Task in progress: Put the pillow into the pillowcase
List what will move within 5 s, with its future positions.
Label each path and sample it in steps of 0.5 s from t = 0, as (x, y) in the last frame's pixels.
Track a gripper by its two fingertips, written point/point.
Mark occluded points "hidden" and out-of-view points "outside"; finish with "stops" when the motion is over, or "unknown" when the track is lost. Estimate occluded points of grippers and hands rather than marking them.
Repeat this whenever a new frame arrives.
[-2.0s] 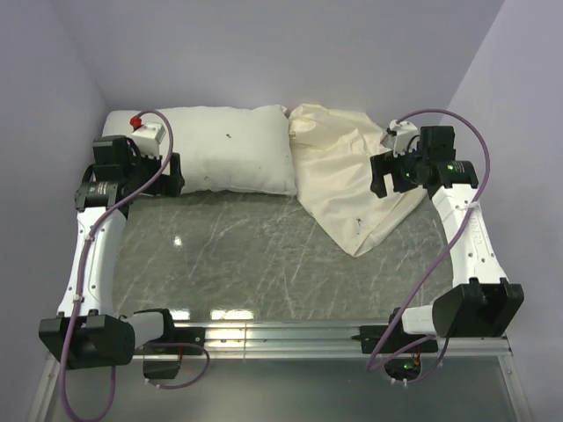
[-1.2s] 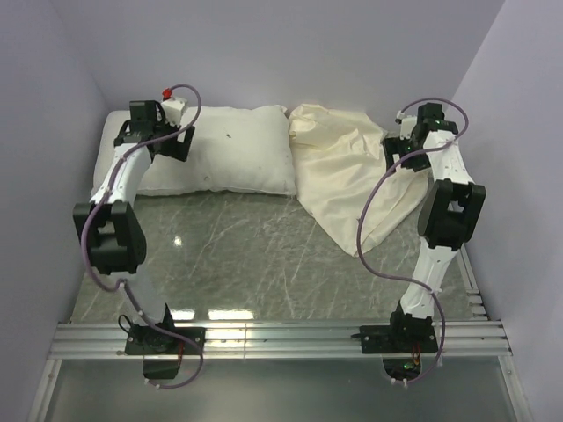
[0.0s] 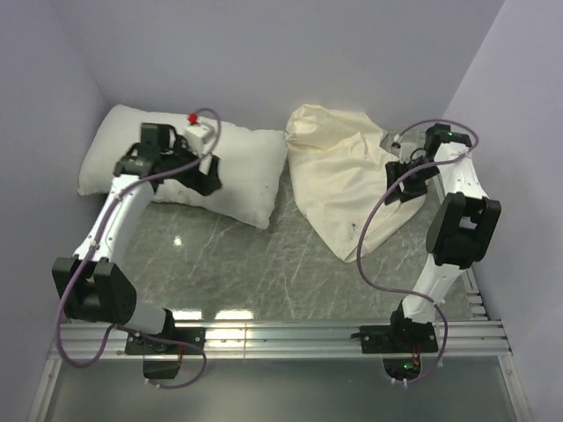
cream pillowcase: (347, 177) (347, 177) (347, 177) (343, 175) (356, 175) (386, 176) (375, 179) (368, 182) (368, 177) (296, 140) (297, 183)
robot's left gripper: (197, 171)/(219, 185) (250, 209)/(268, 224) (266, 228)/(285, 238) (278, 237)/(297, 248) (295, 249)/(314, 261) (307, 218)/(323, 234) (287, 174)/(309, 187) (307, 202)/(316, 221) (284, 155)/(284, 155) (173, 19)/(173, 19) (279, 53)/(279, 53)
robot's right gripper: (385, 204)/(399, 203) (405, 185)/(427, 181) (406, 183)/(406, 183) (385, 150)/(385, 150) (393, 120)/(393, 120) (399, 79)/(399, 79) (410, 57)/(410, 57) (409, 88)/(409, 88) (433, 103)/(433, 103) (413, 156)/(413, 156) (399, 203)/(399, 203)

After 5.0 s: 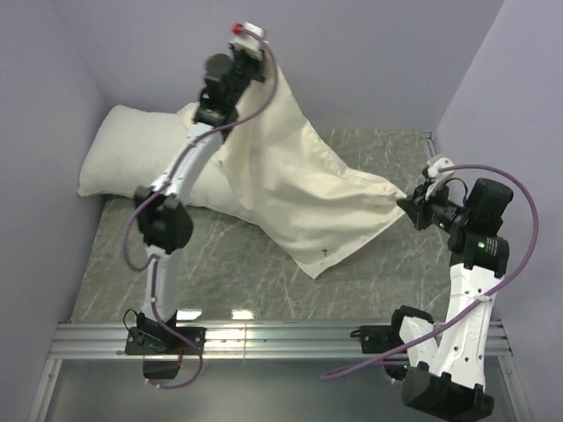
cream pillowcase: (295, 180) (320, 214) (327, 219) (326, 229) (326, 229) (332, 223) (349, 210) (373, 211) (379, 211) (378, 209) (373, 199)
robot's left gripper: (269, 47)/(269, 47) (364, 146)/(372, 158) (272, 77)/(298, 95) (245, 145)/(269, 156) (220, 156)/(245, 164) (215, 164)/(240, 171) (217, 169)/(242, 175) (248, 193)/(268, 203) (304, 248)/(318, 260) (313, 242)/(313, 242) (306, 192)/(306, 192)
robot's right gripper: (399, 200)/(399, 200) (402, 270)/(417, 247) (354, 208)/(370, 190) (338, 167)/(343, 165) (286, 175)/(301, 166) (305, 166)/(305, 166) (441, 147)/(442, 147) (376, 161)/(396, 150) (375, 213)/(387, 210) (387, 217)/(397, 215) (390, 217)/(401, 215)

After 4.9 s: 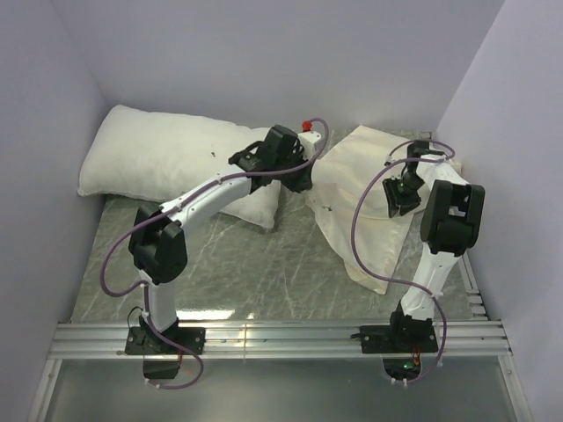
white pillow: (186, 164) (186, 164) (186, 164) (186, 164) (186, 164) (185, 162) (184, 160) (183, 157) (185, 155) (183, 158) (188, 220)
cream pillowcase: (375, 200) (365, 199) (382, 207) (382, 209) (382, 209) (377, 205) (371, 199) (366, 194) stops
robot's left gripper: (311, 187)/(311, 187) (294, 195)/(294, 195) (349, 249)/(351, 268) (309, 214)/(319, 226) (318, 230)/(327, 238) (321, 241)/(321, 241) (285, 215)/(285, 215) (277, 180)/(287, 188) (203, 130)/(226, 146) (166, 161)/(175, 168) (147, 212)/(147, 212)
robot's right gripper: (390, 217)/(400, 215) (382, 203)/(393, 199) (408, 202)/(419, 203) (386, 213)/(396, 213) (388, 208)/(398, 207) (396, 200)/(404, 200) (405, 196)/(413, 196) (424, 189)/(436, 188) (363, 177)/(380, 169) (347, 194)/(359, 188) (344, 180)/(356, 176)

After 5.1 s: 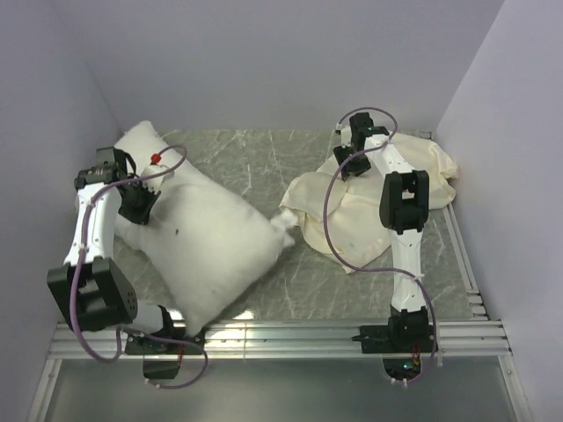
white pillow: (189, 229) (186, 249) (186, 250) (185, 251) (186, 252) (186, 252) (179, 251) (168, 251) (162, 251) stops
robot's left gripper: (146, 221)/(146, 221) (150, 237)/(164, 241) (138, 181)/(161, 198) (143, 202)/(160, 213) (146, 224)/(166, 247) (219, 223)/(223, 251) (224, 248)/(224, 249) (200, 244)/(201, 244) stops
robot's right gripper: (344, 180)/(355, 176) (333, 174)/(351, 169) (308, 221)/(316, 211) (284, 255)/(287, 249) (279, 196)/(279, 196) (275, 201)/(275, 201) (307, 196)/(318, 191) (304, 217)/(315, 208) (294, 177)/(294, 177) (291, 193)/(305, 185) (310, 225)/(321, 215)

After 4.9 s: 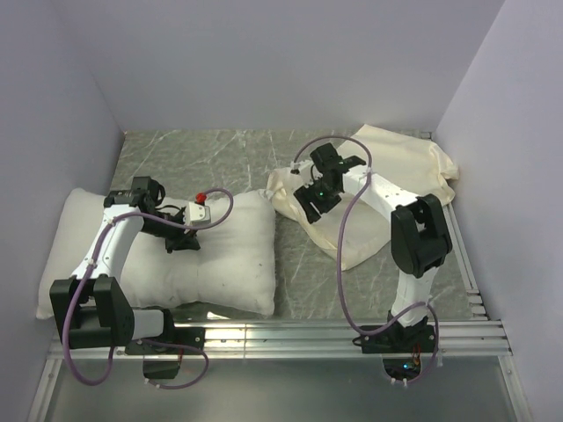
white pillow: (162, 251) (163, 251) (184, 252) (187, 257) (185, 258) (188, 259) (200, 261) (226, 239) (238, 230) stops
cream pillowcase: (366, 192) (366, 190) (373, 186) (371, 192) (369, 194) (369, 194) (369, 192) (377, 190) (381, 189) stops
robot's left gripper: (199, 247)/(199, 247) (200, 246)/(200, 247) (224, 245)/(224, 246) (223, 247)/(223, 248) (219, 249)/(219, 249) (220, 249)/(219, 249) (240, 248)/(240, 249) (268, 206)/(268, 207) (269, 194)/(279, 219) (308, 229)/(307, 263) (331, 248)/(330, 280)
robot's right gripper: (309, 222)/(321, 212) (320, 221)/(320, 221) (328, 194)/(328, 194) (332, 229)/(333, 228) (331, 226)/(335, 224) (332, 219)/(332, 219) (333, 198)/(333, 198) (336, 215)/(336, 215) (337, 218)/(349, 213) (344, 238)/(355, 233) (350, 245)/(350, 245)

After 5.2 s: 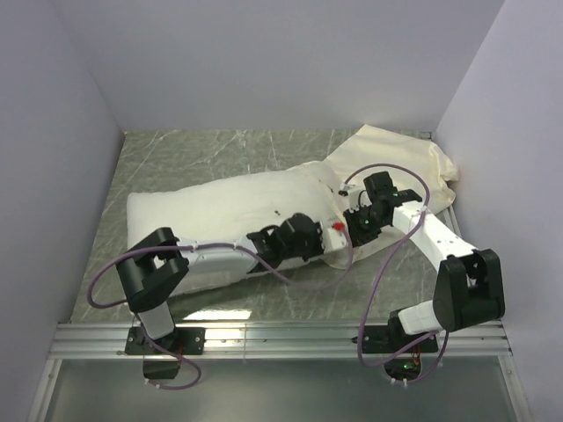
white pillow: (233, 226) (231, 219) (235, 223) (241, 226) (241, 226) (242, 218) (242, 205) (240, 204) (240, 203) (246, 211) (251, 240)
cream pillowcase: (384, 189) (388, 186) (388, 189) (386, 200) (384, 204) (386, 196) (390, 182) (391, 180) (391, 180) (382, 191) (377, 251)
robot's left gripper: (325, 240)/(325, 240) (327, 223)/(327, 223) (291, 198)/(300, 221) (257, 175)/(272, 190) (265, 214)/(271, 243) (281, 235)/(283, 253) (296, 206)/(297, 208) (295, 206)/(297, 208) (294, 205)/(295, 206) (291, 221)/(292, 222) (281, 263)/(279, 283)
robot's right gripper: (350, 246)/(350, 246) (331, 227)/(331, 227) (328, 246)/(328, 246) (315, 216)/(325, 207) (319, 232)/(325, 228) (334, 250)/(346, 243) (348, 221)/(361, 216) (339, 233)/(353, 230) (331, 225)/(331, 225) (291, 238)/(296, 235) (308, 157)/(322, 152)

